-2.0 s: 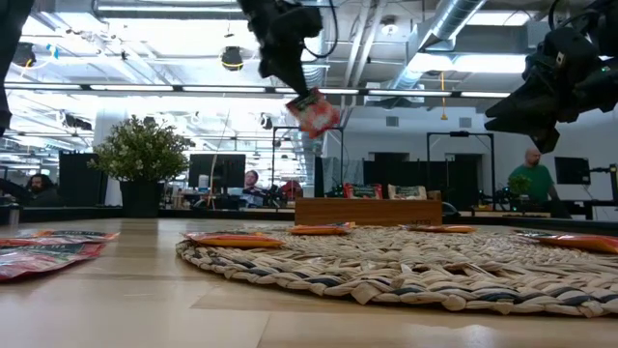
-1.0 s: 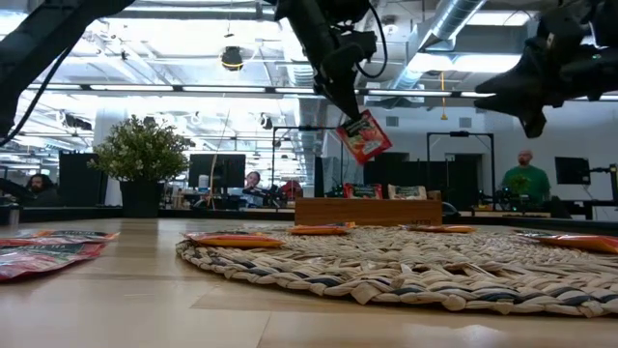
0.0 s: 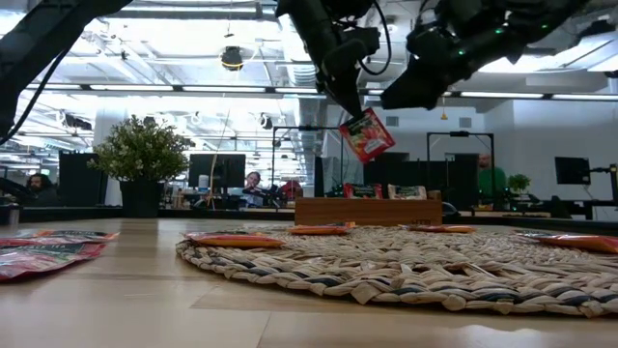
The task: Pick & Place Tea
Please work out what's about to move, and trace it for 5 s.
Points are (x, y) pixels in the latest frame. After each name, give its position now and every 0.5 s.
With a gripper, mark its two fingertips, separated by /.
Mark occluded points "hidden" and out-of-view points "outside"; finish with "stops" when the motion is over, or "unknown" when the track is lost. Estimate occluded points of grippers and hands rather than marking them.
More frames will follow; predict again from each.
red tea packet: (367, 135) (369, 135) (371, 135) (373, 133) (373, 133) (372, 142) (368, 162) (364, 183) (365, 189) (365, 191) (363, 193)
robot's left gripper: (360, 117)/(360, 117) (363, 115)/(363, 115) (365, 115)/(365, 115) (366, 113)/(366, 113) (367, 112)/(367, 112) (362, 112)/(365, 113) (305, 110)/(309, 108) (308, 109)/(313, 106) (313, 108)/(319, 103) (316, 106)/(322, 101) (318, 105)/(323, 100)
robot's right gripper: (381, 99)/(383, 107) (374, 111)/(375, 119) (370, 109)/(371, 116) (369, 110)/(370, 111) (370, 113)/(370, 113) (372, 117)/(372, 117) (358, 152)/(358, 152) (358, 161)/(358, 161) (363, 163)/(363, 163) (368, 161)/(368, 161) (368, 166)/(368, 166)

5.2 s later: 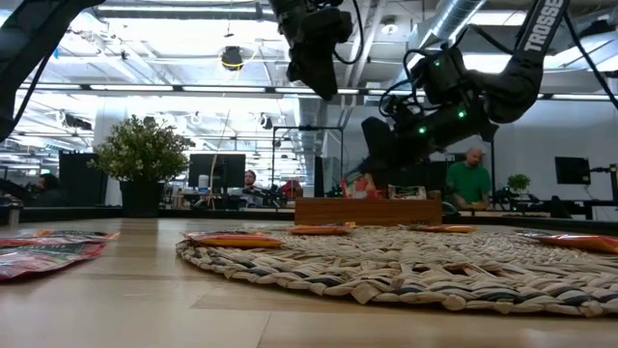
robot's left gripper: (330, 100)/(334, 95) (341, 71)/(345, 64) (307, 19)/(309, 6) (254, 36)/(254, 21) (241, 50)/(240, 35) (238, 56)/(238, 41) (226, 77)/(226, 62) (207, 93)/(206, 76) (194, 82)/(191, 59) (235, 63)/(238, 33) (187, 148)/(196, 134)
robot's right gripper: (360, 169)/(360, 169) (364, 175)/(364, 175) (362, 170)/(362, 170) (361, 169)/(361, 169) (363, 173)/(363, 173) (362, 176)/(371, 177) (373, 87)/(378, 88) (483, 104)/(485, 107) (513, 97)/(513, 99) (535, 52)/(534, 54) outside

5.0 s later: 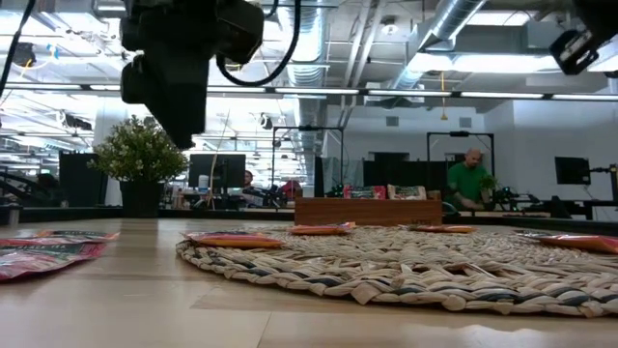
red tea packet: (31, 258) (31, 258) (31, 258) (31, 258) (31, 258) (31, 258) (30, 259) (29, 261) (46, 264) (69, 250) (152, 136)
robot's left gripper: (187, 148)/(196, 134) (119, 146)/(124, 132) (115, 146)/(119, 132) (111, 146)/(112, 131) (97, 194)/(93, 187) (114, 194)/(108, 183) (90, 199)/(75, 184) (75, 236)/(52, 232) (60, 267)/(39, 269) (105, 230)/(105, 230) (156, 77)/(156, 77)
robot's right gripper: outside (569, 26)/(566, 28) (501, 94)/(501, 95) (496, 117)/(496, 118) stops

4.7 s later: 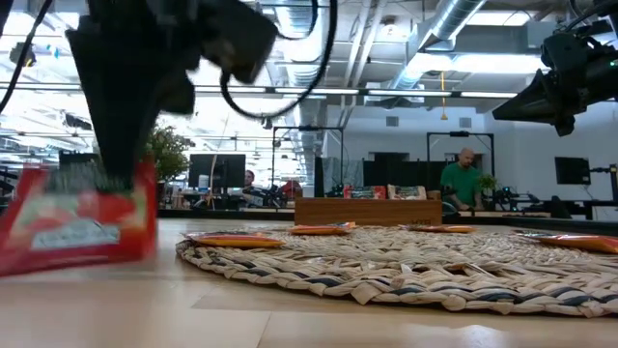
red tea packet: (79, 217) (200, 82) (301, 86) (332, 94) (344, 97) (345, 97) (350, 97) (355, 95) (354, 98) (353, 109) (363, 134)
robot's left gripper: (116, 175)/(116, 175) (207, 49)/(207, 49) (298, 61)/(298, 61) (335, 74)/(335, 74) (339, 76)/(339, 76) (339, 76)/(339, 76) (342, 76)/(342, 76) (348, 73)/(348, 73) (350, 73)/(350, 73) (331, 80)/(331, 80) (317, 100)/(317, 100)
robot's right gripper: (494, 116)/(494, 116) (494, 115)/(494, 116) (486, 61)/(486, 62) (443, 45)/(441, 58) (384, 54)/(384, 68) (359, 64)/(356, 80) (355, 66)/(352, 80) (354, 76)/(354, 79) (354, 82)/(354, 82) (355, 94)/(355, 94) (370, 122)/(370, 122)

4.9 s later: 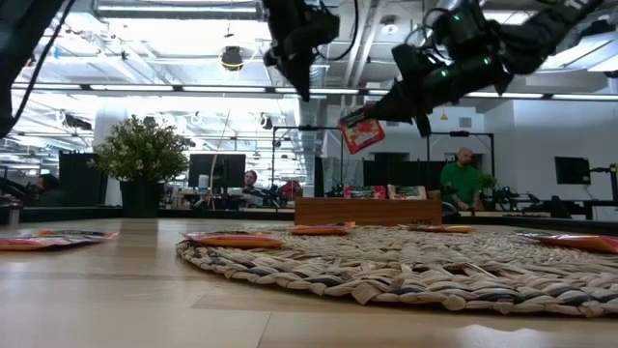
red tea packet: (361, 130) (368, 153) (366, 170) (364, 188) (363, 196) (362, 201) stops
robot's left gripper: (308, 101)/(308, 101) (300, 107)/(300, 107) (250, 100)/(250, 100) (244, 95)/(244, 95) (244, 94)/(244, 94) (245, 94)/(245, 94) (242, 96)/(242, 96) (238, 94)/(238, 94) (253, 92)/(253, 92) (184, 93)/(184, 93) (106, 150)/(106, 149)
robot's right gripper: (365, 116)/(365, 116) (372, 140)/(372, 140) (360, 163)/(360, 163) (367, 175)/(367, 175) (366, 174)/(366, 174) (364, 172)/(370, 176) (373, 112)/(378, 118) (431, 74)/(431, 75) (477, 48)/(475, 52) (489, 37)/(487, 41) (493, 31)/(490, 35)

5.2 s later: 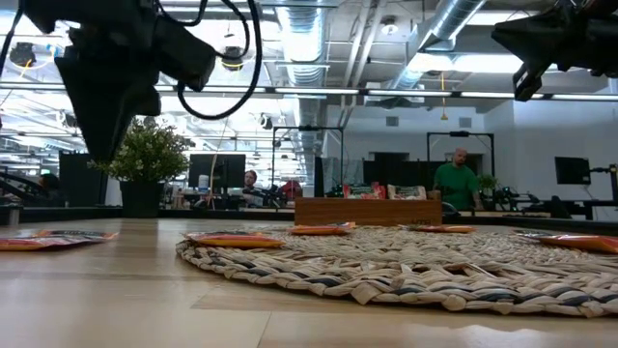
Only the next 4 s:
orange tea packet: (52, 240) (52, 240) (53, 235) (55, 229) (147, 166) (274, 115) (319, 151) (322, 170) (320, 181)
robot's left gripper: (103, 164)/(99, 161) (93, 197)/(81, 193) (75, 233)/(59, 232) (65, 246)/(64, 246) (142, 170)/(142, 170) (281, 96)/(281, 96) (322, 137)/(322, 137) (321, 164)/(321, 164) (320, 168)/(320, 168)
robot's right gripper: (493, 30)/(491, 35) (493, 29)/(491, 34) (493, 29)/(491, 33) (491, 31)/(489, 36) (491, 31)/(489, 36) (491, 31)/(489, 36) (487, 37)/(485, 41) (485, 43)/(483, 47) (484, 44)/(483, 48)

